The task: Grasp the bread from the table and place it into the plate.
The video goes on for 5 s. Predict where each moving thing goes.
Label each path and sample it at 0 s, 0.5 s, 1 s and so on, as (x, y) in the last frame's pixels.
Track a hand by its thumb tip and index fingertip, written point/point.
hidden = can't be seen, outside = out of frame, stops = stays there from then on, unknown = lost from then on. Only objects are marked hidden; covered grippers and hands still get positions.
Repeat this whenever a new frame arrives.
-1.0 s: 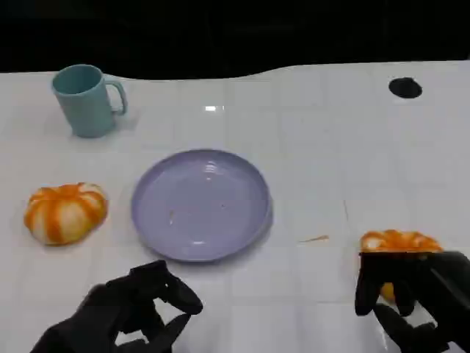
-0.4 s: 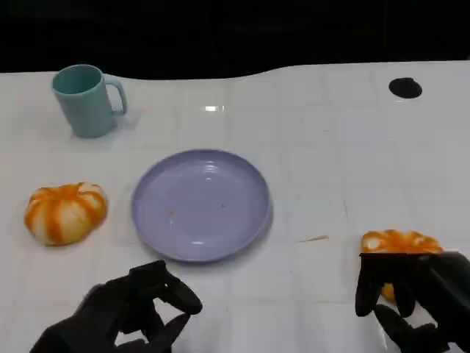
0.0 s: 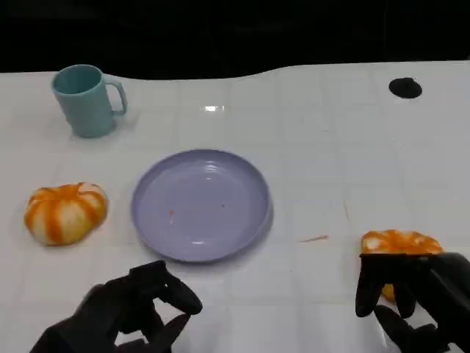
orange-striped bread roll: (401, 265) (401, 265) (401, 265) (401, 265) (401, 265) (400, 263) (393, 253) (388, 241) (382, 229) (349, 203) (315, 179)
left black robot hand: (188, 316)/(200, 309) (188, 316)/(200, 310) (189, 317)/(201, 311) (190, 316)/(202, 310) (191, 315)/(203, 309) (192, 317)/(203, 312) (196, 318)/(207, 312) (197, 317)/(208, 312) (198, 317)/(210, 312) (194, 327)/(206, 321) (196, 319)/(208, 314)
right black robot hand: (377, 307)/(362, 314) (376, 300)/(352, 296) (398, 302)/(363, 256) (409, 311)/(369, 230) (406, 312)/(367, 235) (401, 299)/(371, 238) (386, 281)/(367, 231) (378, 269)/(364, 225) (369, 257)/(360, 219) (340, 237)/(330, 198) (308, 215)/(297, 174)

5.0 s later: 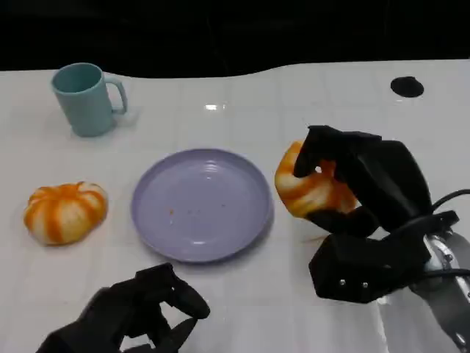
orange-striped bread roll: (315, 179) (272, 177) (243, 175) (220, 188) (194, 210) (184, 219) stops
right black robot hand: (308, 215)/(297, 174) (265, 211)/(254, 170) (236, 207)/(225, 168) (225, 206)/(212, 161) (217, 207)/(200, 150) (235, 213)/(215, 145) (284, 237)/(260, 181) (345, 263)/(321, 248) (375, 279)/(355, 287) (382, 290)/(364, 298) (389, 302)/(373, 309)

